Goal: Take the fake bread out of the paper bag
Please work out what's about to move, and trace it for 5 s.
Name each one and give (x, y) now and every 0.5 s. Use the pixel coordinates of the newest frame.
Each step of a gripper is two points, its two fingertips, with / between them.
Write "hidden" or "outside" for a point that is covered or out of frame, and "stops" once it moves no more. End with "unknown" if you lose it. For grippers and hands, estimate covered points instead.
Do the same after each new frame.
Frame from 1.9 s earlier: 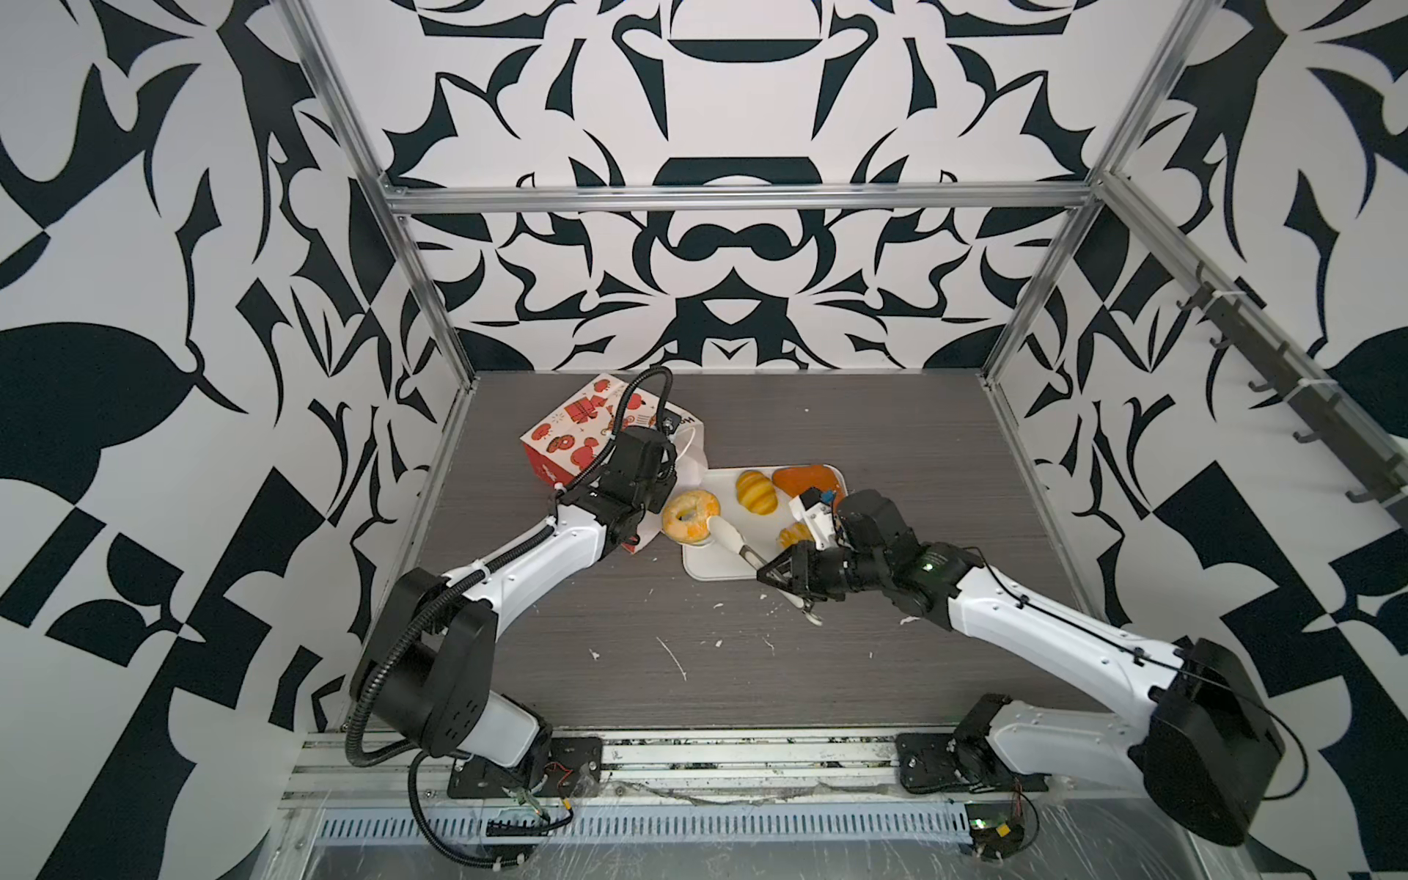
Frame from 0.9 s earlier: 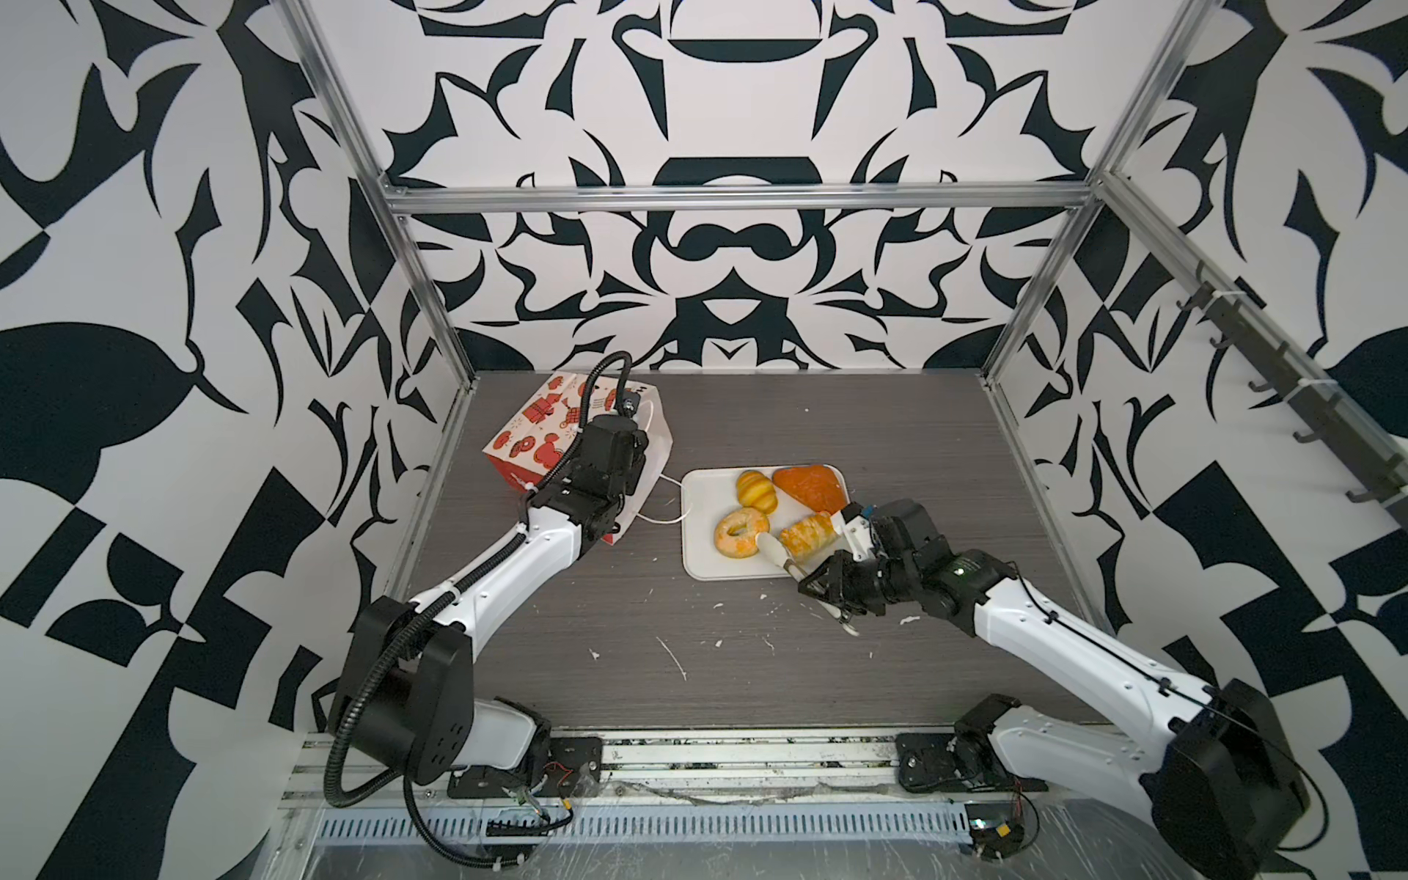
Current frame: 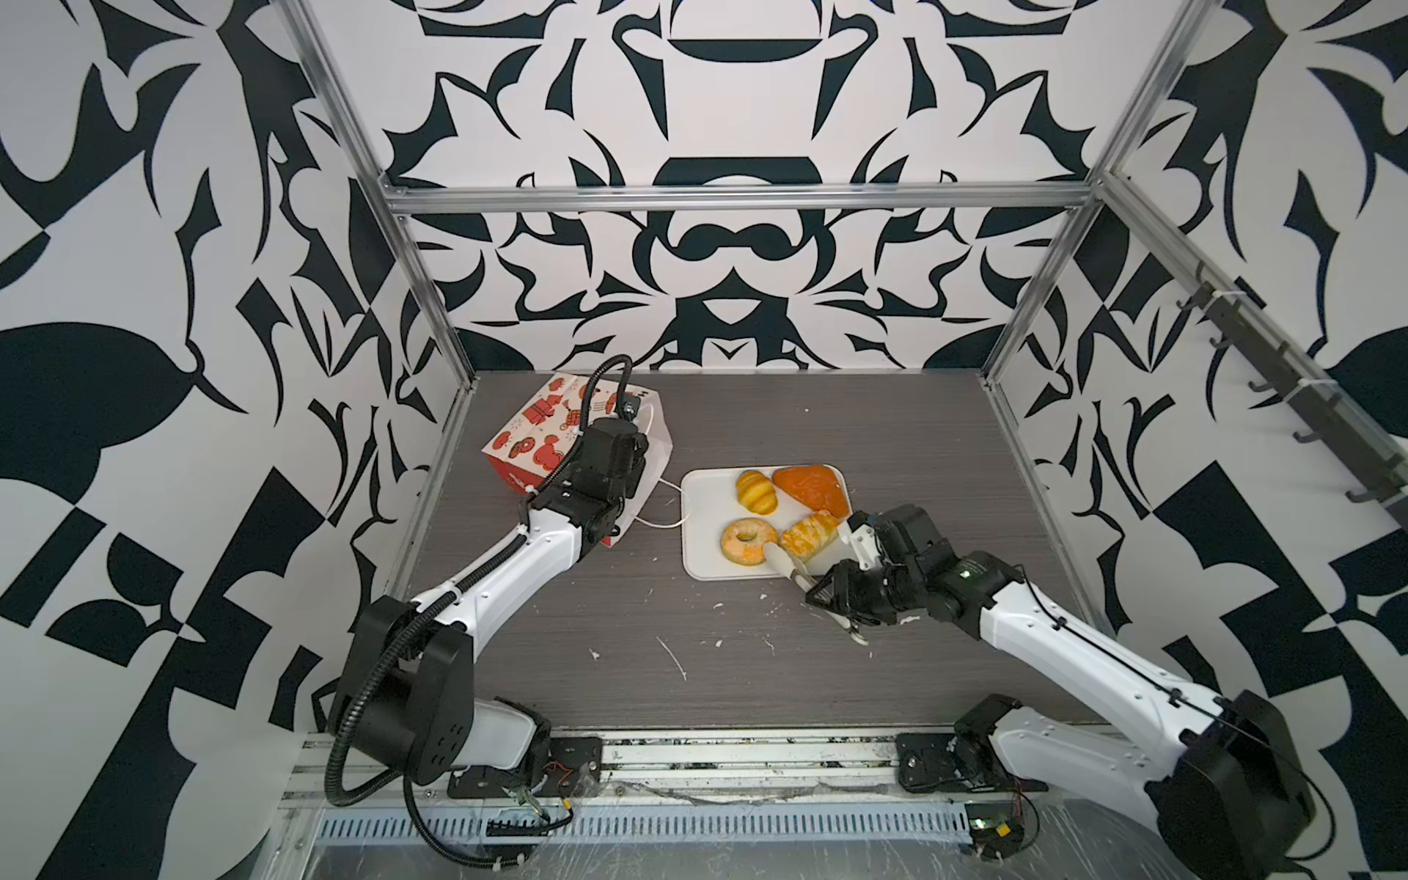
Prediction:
red and white paper bag: (581, 449) (581, 449) (594, 447) (607, 450) (615, 450) (617, 447) (620, 445) (619, 437) (622, 429) (624, 421) (623, 417)
white-tipped metal tongs: (814, 590) (823, 576) (752, 542) (687, 507) (659, 486) (652, 484) (646, 488) (629, 490) (623, 487) (620, 479) (619, 474)
robot's left gripper: (607, 445)/(609, 445) (608, 444)/(610, 445) (619, 444)/(621, 444) (627, 446)/(629, 447) (635, 452)/(637, 453) (641, 455)/(643, 456) (641, 436)/(643, 437) (648, 417)/(650, 419) (661, 415)/(663, 417) (667, 407)/(668, 409) (668, 398)/(669, 400)
robot's right gripper: (807, 598)/(823, 604) (813, 583)/(828, 589) (767, 554)/(779, 556) (672, 511)/(682, 512) (650, 498)/(662, 500) (640, 499)/(654, 501) (627, 504)/(641, 506) (607, 501)/(618, 505) (601, 494)/(610, 501) (599, 487)/(607, 495) (594, 473)/(599, 482)

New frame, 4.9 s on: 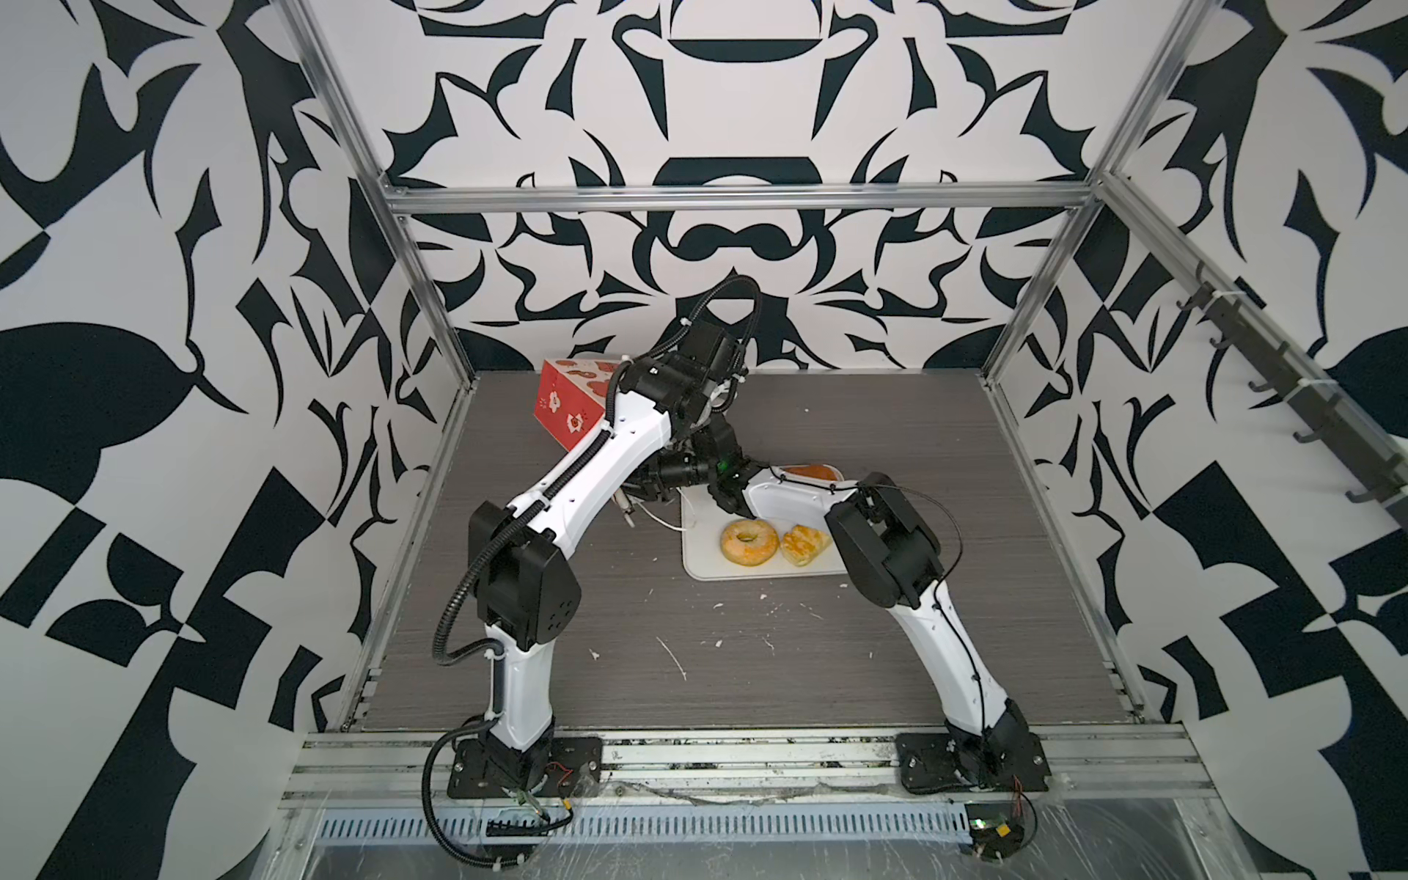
red and white paper bag: (623, 416) (626, 422) (630, 440) (631, 459) (630, 475) stops
white-tipped metal tongs: (618, 473) (623, 478) (645, 482) (667, 492) (680, 497) (676, 501) (656, 506) (657, 512) stops
robot's left gripper: (668, 397)/(669, 399) (672, 400)/(673, 402) (659, 414)/(660, 416) (647, 457)/(649, 459) (644, 466)/(645, 468) (637, 485)/(638, 487) (642, 489)/(644, 490) (642, 486)/(644, 487) stops
robot's right gripper: (596, 475)/(602, 485) (600, 474)/(606, 484) (628, 494)/(640, 499) (661, 516)/(675, 518) (688, 518)/(702, 519) (683, 514)/(697, 515) (643, 527)/(659, 527) (636, 530)/(654, 529) (635, 545)/(654, 542) (627, 535)/(647, 533) (639, 540)/(659, 538)

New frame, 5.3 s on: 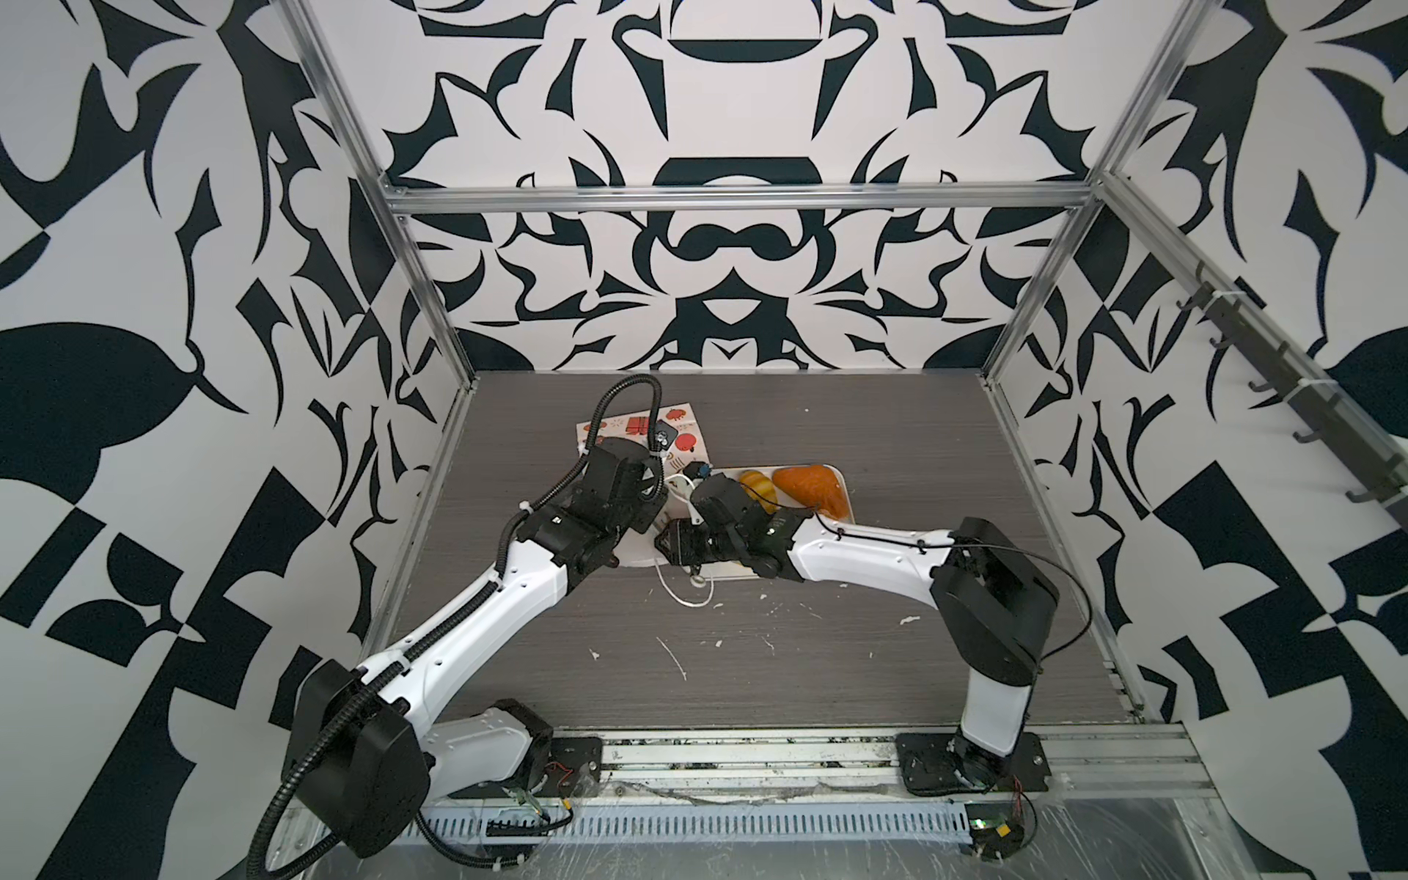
robot's right gripper: (655, 544)/(675, 542) (681, 552)/(701, 548) (664, 564)/(685, 558) (638, 553)/(660, 545) (627, 550)/(649, 542) (622, 552)/(642, 545) (634, 553)/(654, 547) (634, 556)/(654, 551) (622, 546)/(642, 541) stops

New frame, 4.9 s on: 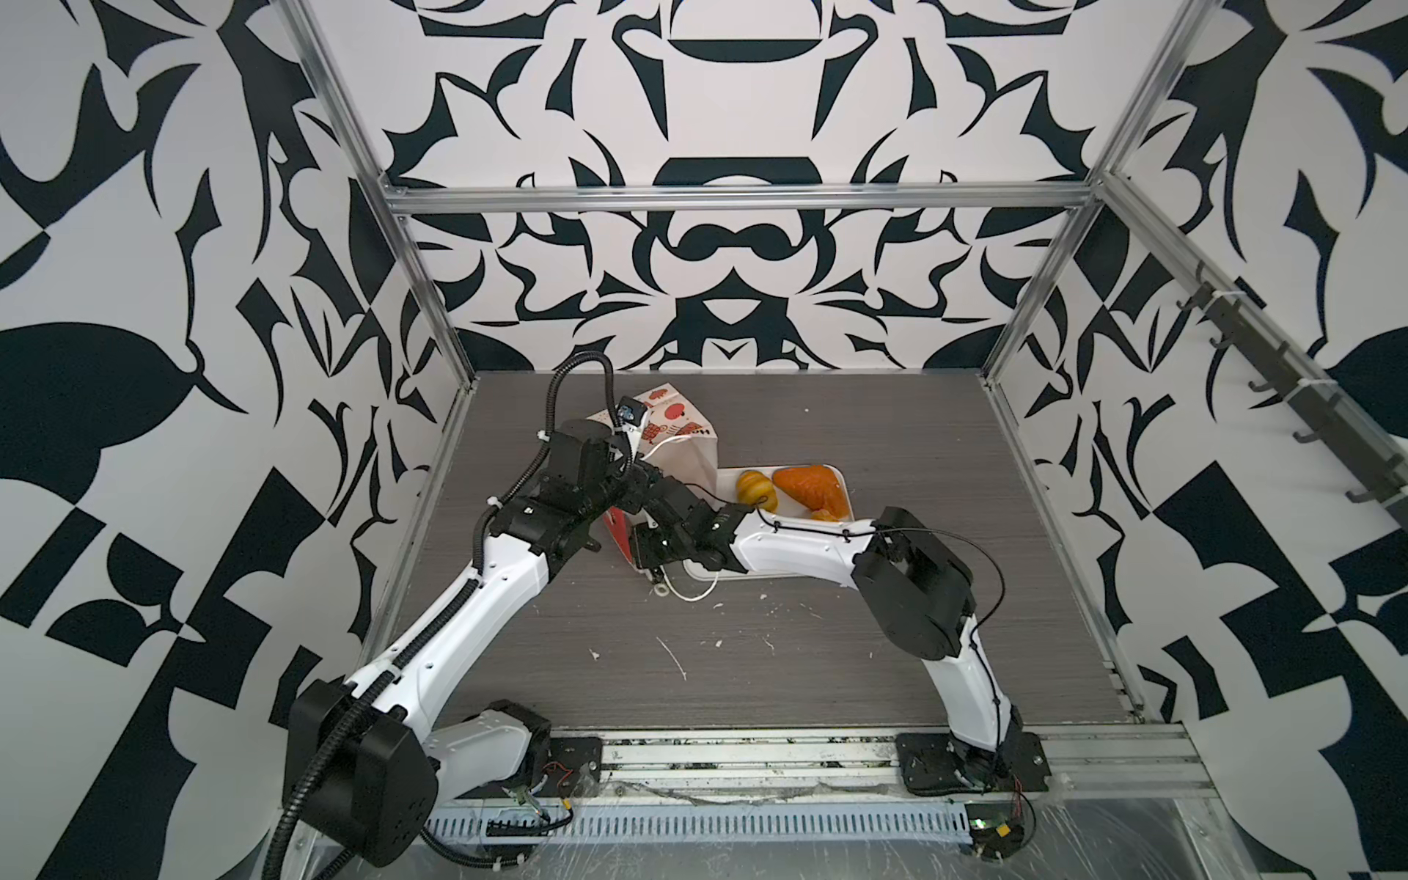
white-tipped metal tongs: (647, 528) (661, 525) (675, 522) (686, 519) (682, 524) (707, 538) (728, 548) (734, 540) (729, 535) (719, 536) (709, 535)
robot's right gripper: (627, 547)/(636, 545) (652, 539)/(661, 537) (670, 533)/(677, 534) (684, 528)/(688, 531) (681, 534)/(684, 538) (711, 553)/(717, 556) (732, 562)/(746, 566) (722, 555)/(740, 549) (723, 554)/(745, 540) (718, 550)/(742, 534) (706, 549)/(730, 533)

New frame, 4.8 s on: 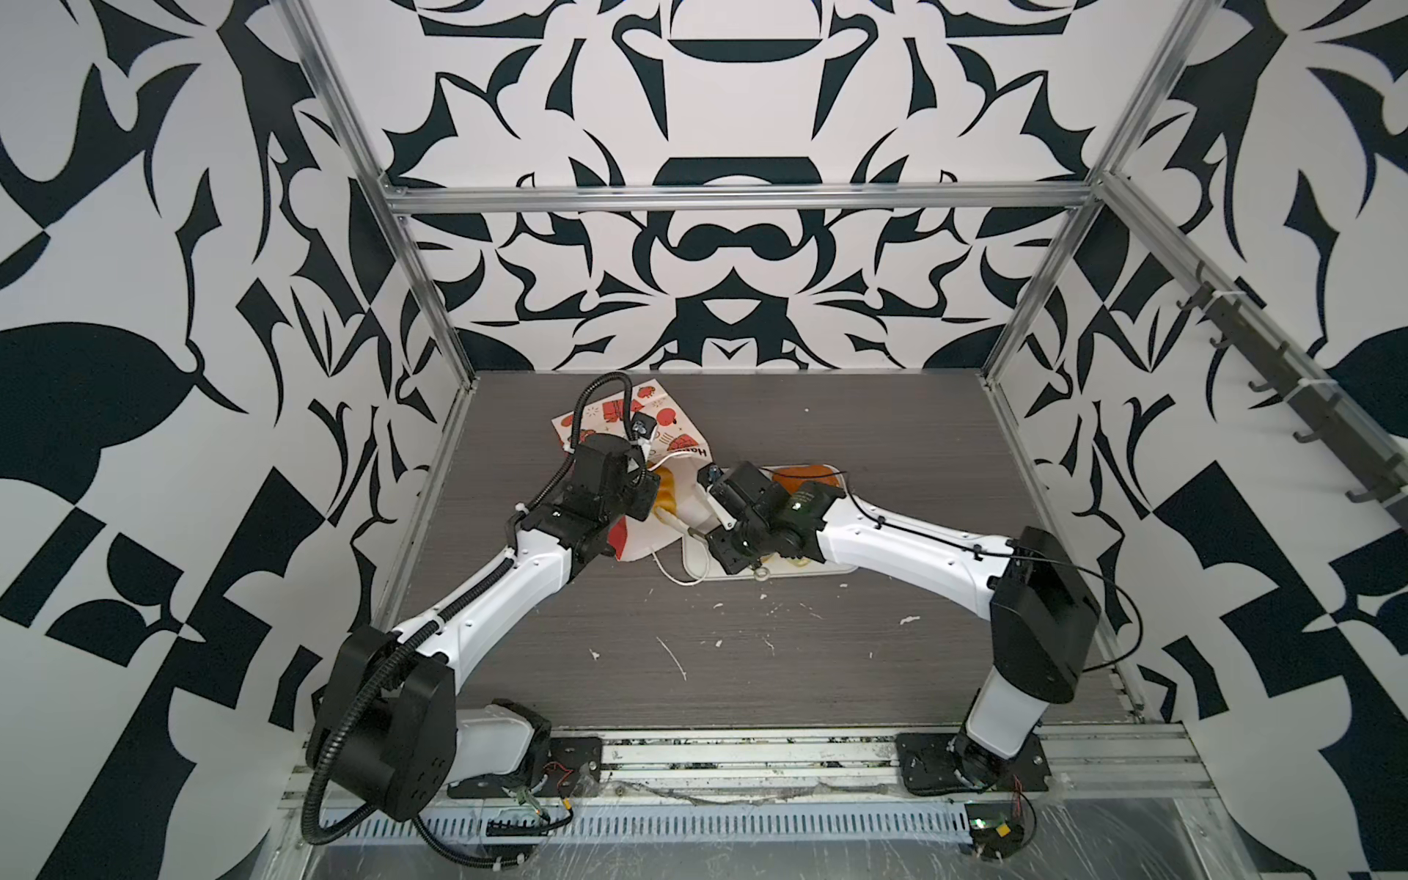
red and white paper bag: (638, 466) (638, 466) (638, 465) (638, 464) (631, 456) (607, 449) (599, 432) stops
golden croissant: (662, 493) (662, 493) (664, 493) (666, 493) (682, 498) (713, 488) (723, 484) (718, 490) (711, 495) stops
white-tipped metal tongs: (713, 537) (704, 531) (704, 532) (711, 531) (735, 539) (768, 543) (770, 541) (754, 540) (740, 546) (733, 554) (752, 550)
robot's left gripper: (640, 465)/(642, 466) (642, 465)/(645, 466) (643, 463)/(645, 464) (643, 462)/(645, 463) (635, 450)/(638, 450) (620, 443)/(622, 443) (573, 424)/(575, 424) stops
robot's right gripper: (712, 552)/(735, 536) (702, 549)/(725, 533) (700, 554)/(718, 542) (705, 550)/(718, 541) (739, 559)/(750, 551) (768, 562)/(779, 555) (777, 555)/(790, 551) (753, 549)/(766, 546) (737, 560)/(750, 558) (726, 575)/(747, 574) (741, 566)/(764, 566)

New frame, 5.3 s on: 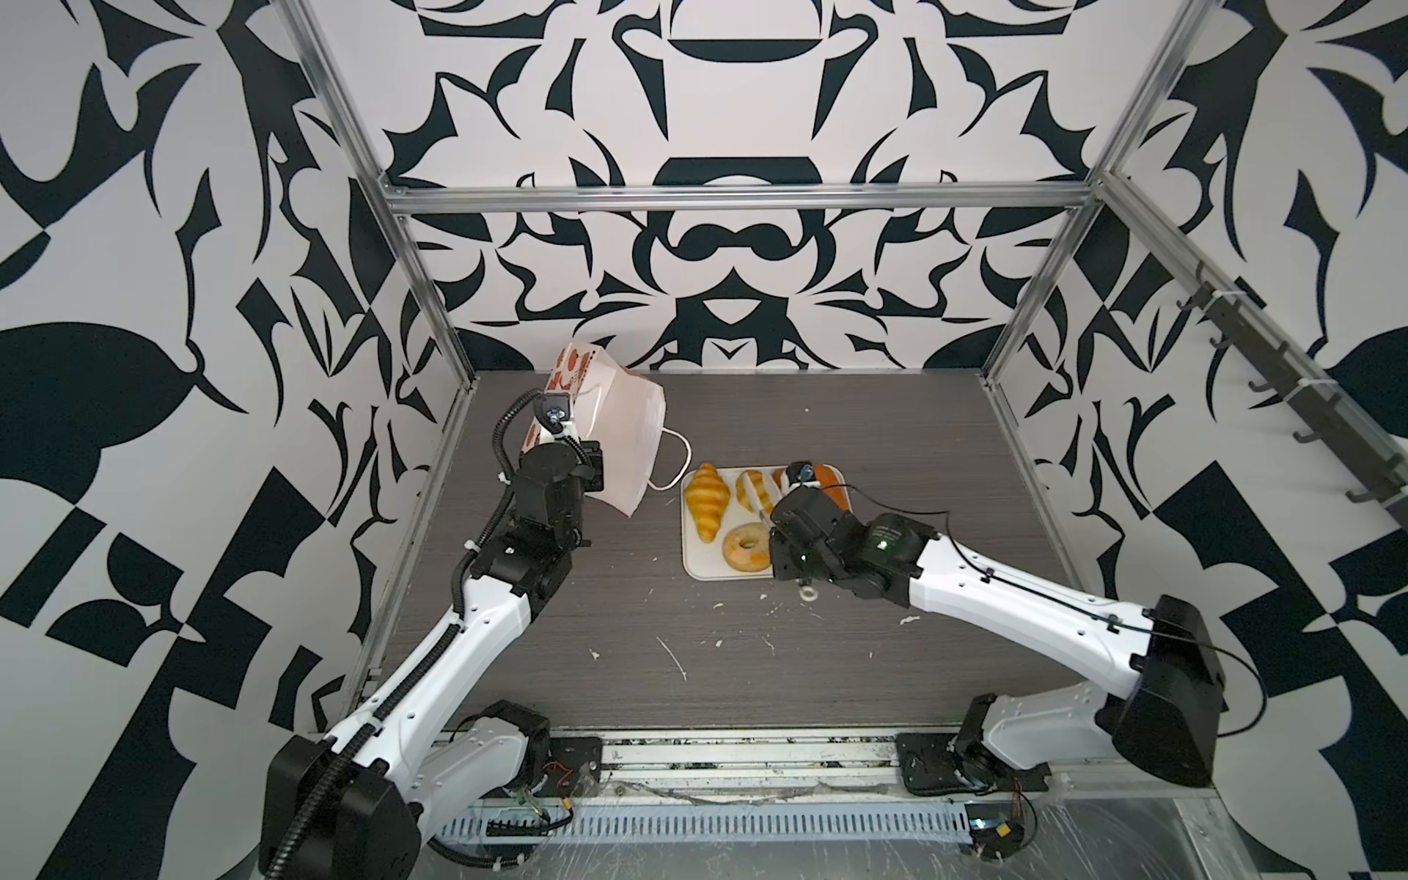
red and white paper bag: (601, 427) (613, 427) (625, 427) (641, 432) (652, 417) (657, 417) (655, 426) (642, 434) (633, 438) (634, 444) (629, 462)
white-tipped metal tongs: (777, 535) (857, 508) (915, 497) stops
robot's left gripper: (566, 426)/(568, 426) (573, 427)/(576, 427) (580, 425)/(582, 425) (593, 428)/(595, 428) (605, 411)/(607, 411) (610, 416)/(613, 416) (610, 429)/(612, 428) (598, 433)/(600, 432) (589, 438)/(591, 438) (585, 425)/(599, 418) (567, 423)/(614, 401)
robot's right gripper: (774, 542)/(796, 539) (891, 499)/(913, 500) (911, 502)/(933, 505) (909, 507)/(940, 515) (919, 498)/(954, 509) (919, 499)/(953, 511) (914, 505)/(948, 516) (910, 509)/(943, 520) stops

